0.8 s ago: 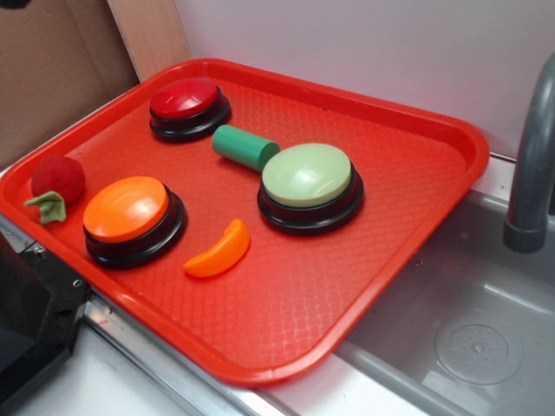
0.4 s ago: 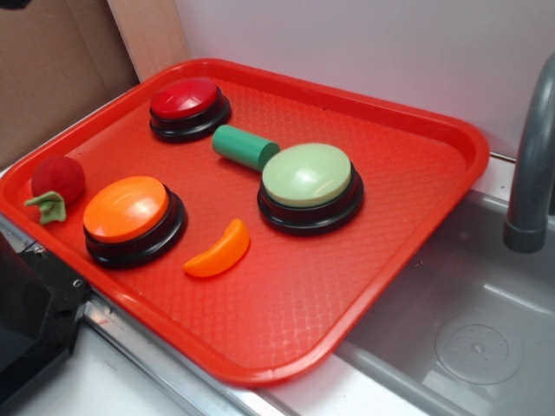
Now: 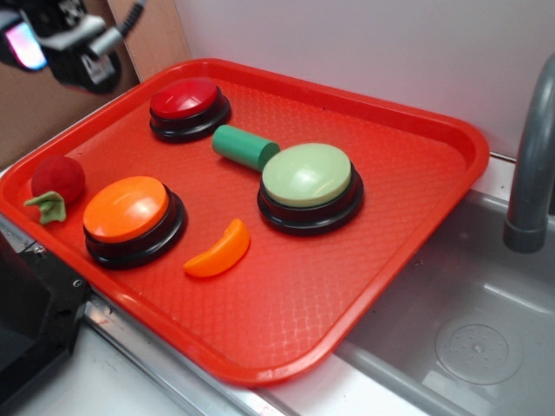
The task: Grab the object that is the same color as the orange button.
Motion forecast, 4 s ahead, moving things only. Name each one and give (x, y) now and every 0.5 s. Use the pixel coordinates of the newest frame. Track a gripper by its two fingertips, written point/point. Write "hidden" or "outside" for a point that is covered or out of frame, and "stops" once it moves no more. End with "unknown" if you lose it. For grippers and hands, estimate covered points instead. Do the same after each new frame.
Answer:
orange plastic fruit slice: (221, 252) (221, 252) (221, 252) (225, 255) (235, 255) (253, 250) (271, 244) (220, 176) (169, 107)
light green button: (310, 188) (310, 188) (310, 188) (310, 188) (311, 186) (315, 182) (318, 178) stops
robot's right gripper: (43, 81)/(93, 98) (129, 177)/(190, 195) (181, 224)/(243, 246) (205, 257)/(269, 279) (229, 273)/(293, 296) (265, 273)/(302, 285) (281, 248)/(311, 257) (248, 216)/(277, 227) (201, 123)/(229, 132)

